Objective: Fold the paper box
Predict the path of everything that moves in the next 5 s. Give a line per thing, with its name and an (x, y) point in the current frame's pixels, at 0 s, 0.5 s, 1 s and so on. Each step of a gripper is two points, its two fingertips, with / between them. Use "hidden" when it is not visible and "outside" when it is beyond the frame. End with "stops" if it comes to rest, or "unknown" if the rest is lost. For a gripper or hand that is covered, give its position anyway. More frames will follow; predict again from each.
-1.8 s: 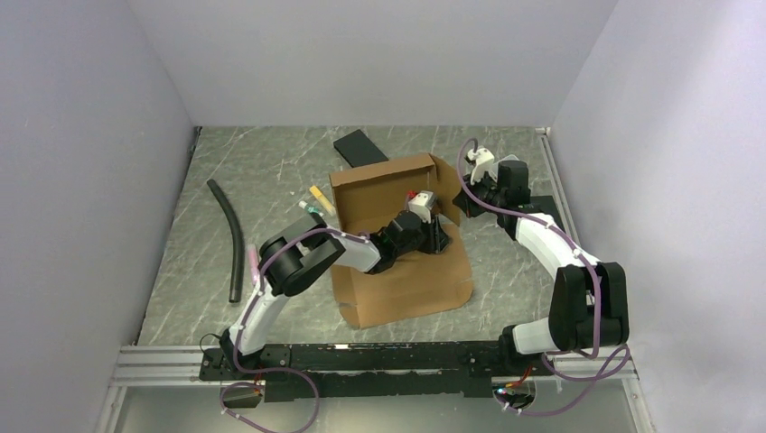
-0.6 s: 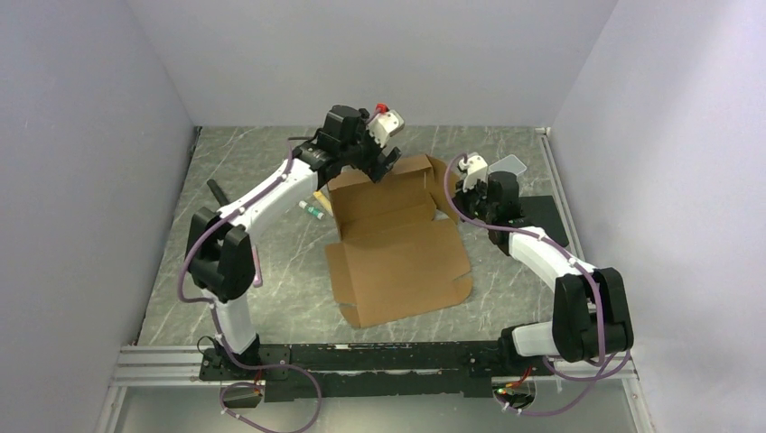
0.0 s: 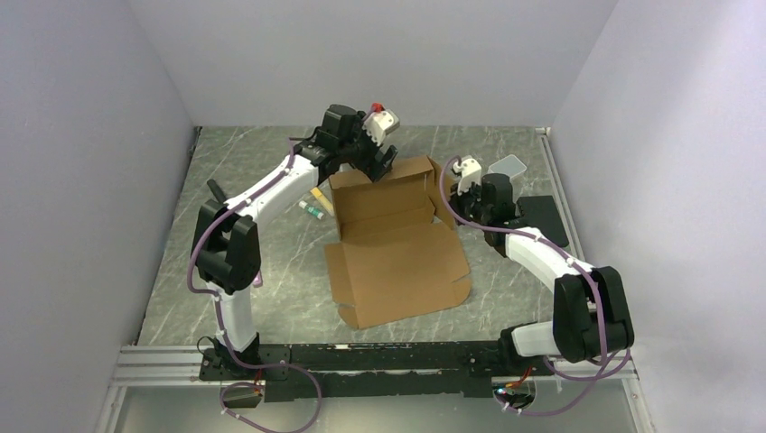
robot's right gripper: (447, 204)/(447, 204) (434, 211)/(438, 208) (423, 218)/(436, 200) (432, 215)/(435, 203) (437, 214)/(438, 206) (434, 210)/(434, 210) (438, 200)/(443, 191) (435, 200)/(436, 197) (437, 199)/(437, 198) (453, 194)/(454, 193) (446, 196)/(456, 176)

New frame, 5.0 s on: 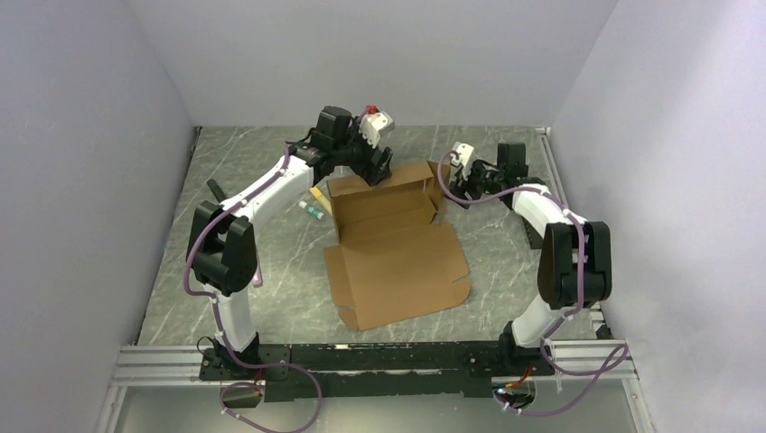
brown cardboard box: (394, 244) (394, 244) (394, 244) (396, 244) (399, 242) (404, 238) (406, 235) stops
robot's left gripper: (372, 154)/(390, 175) (373, 154)/(391, 175) (373, 155)/(391, 176) (374, 156)/(392, 176) (374, 160)/(392, 179) (357, 150)/(379, 160) (360, 161)/(381, 163) (367, 165)/(385, 166) stops
robot's right gripper: (446, 195)/(455, 176) (440, 204)/(441, 187) (430, 212)/(433, 200) (423, 200)/(431, 190) (424, 189)/(425, 189) (424, 179)/(424, 179) (423, 179)/(424, 178) (417, 180)/(422, 175) (411, 178)/(417, 171) (407, 172)/(408, 171) (413, 170)/(414, 170)

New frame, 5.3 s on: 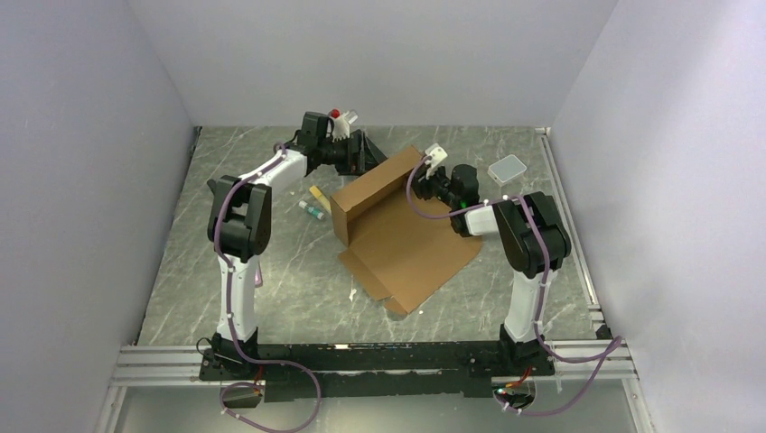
brown cardboard box: (405, 230) (405, 230) (405, 230) (405, 230) (405, 230) (406, 229) (406, 225) (404, 212) (412, 216) (418, 220) (420, 222)
robot's left gripper: (367, 174)/(383, 171) (356, 169)/(375, 166) (335, 146)/(359, 149) (329, 143)/(357, 155) (376, 169)/(394, 195) (380, 171)/(382, 175) (370, 164)/(370, 164) (327, 180)/(327, 180) (332, 230)/(332, 230) (348, 259)/(362, 247) (324, 255)/(357, 246)
robot's right gripper: (406, 177)/(414, 170) (413, 180)/(433, 164) (419, 187)/(436, 166) (444, 205)/(461, 180) (459, 215)/(477, 195) (463, 217)/(480, 199) (467, 219)/(485, 202) (476, 209)/(501, 203) (468, 214)/(488, 219) (471, 211)/(492, 216) (470, 219)/(491, 215)

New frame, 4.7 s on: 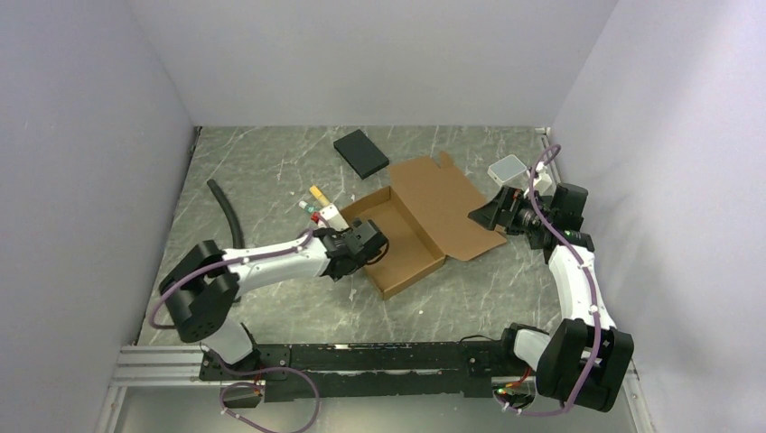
green and white glue stick: (311, 209) (311, 209) (311, 209) (312, 210) (308, 218) (321, 221) (359, 228) (402, 248) (419, 252) stops
robot's left gripper: (342, 266)/(368, 249) (294, 228)/(317, 211) (295, 204)/(308, 192) (304, 207)/(313, 200) (308, 212)/(312, 209) (310, 217)/(315, 214) (362, 218)/(366, 218) (358, 223)/(374, 223) (305, 199)/(332, 187) (308, 201)/(327, 190) (311, 207)/(330, 197)
robot's right gripper: (471, 213)/(492, 216) (468, 226)/(487, 215) (467, 232)/(485, 221) stops

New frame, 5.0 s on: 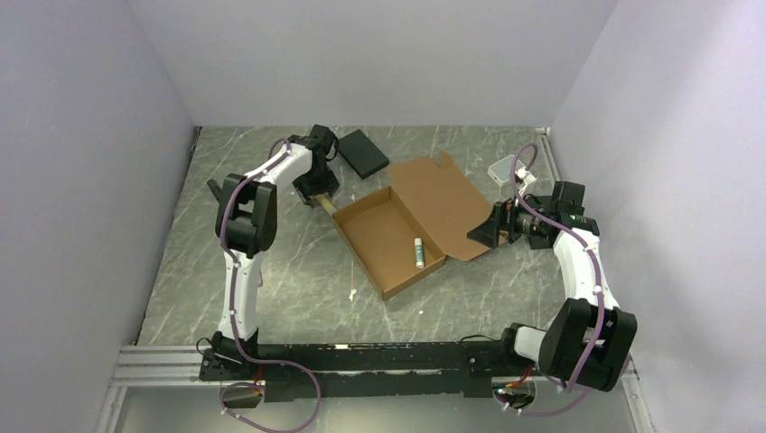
yellow highlighter: (323, 200) (315, 209) (326, 220) (364, 225) (373, 238) stops
pink highlighter: (255, 266) (255, 266) (255, 266) (255, 266) (255, 266) (255, 266) (255, 266) (260, 262) (273, 253) (290, 243) (306, 232)
robot's left gripper: (312, 206)/(329, 197) (313, 210)/(315, 208) (325, 213)/(328, 211) (361, 221)/(376, 219) (304, 228)/(320, 224) (246, 268)/(274, 252) (242, 272)/(267, 255) (255, 264)/(260, 259) (276, 262)/(282, 257) (292, 245)/(297, 242) (305, 234)/(309, 232)

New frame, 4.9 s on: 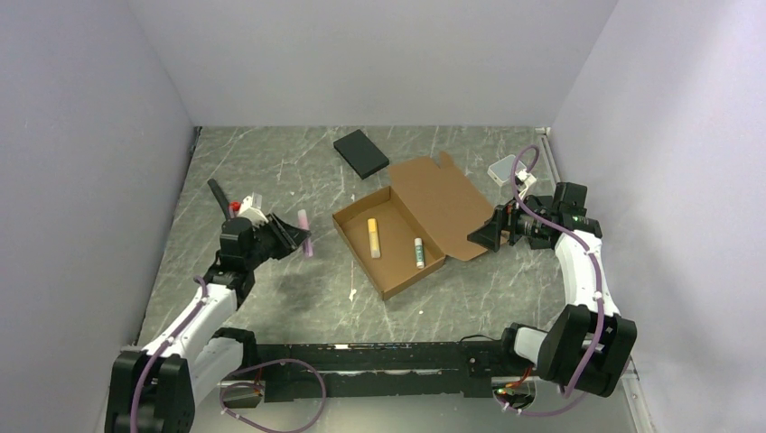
pink highlighter: (305, 233) (316, 226) (334, 227) (354, 228) (370, 231) (382, 236) (391, 242) (399, 247) (409, 252) stops
robot's left gripper: (304, 235)/(308, 233) (316, 228)/(319, 226) (333, 229)/(336, 228) (354, 230)/(358, 229) (373, 234)/(378, 234) (380, 235)/(384, 235) (382, 236)/(387, 236) (386, 235)/(395, 235) (367, 222)/(391, 228) (338, 173)/(368, 179) (338, 171)/(365, 182)

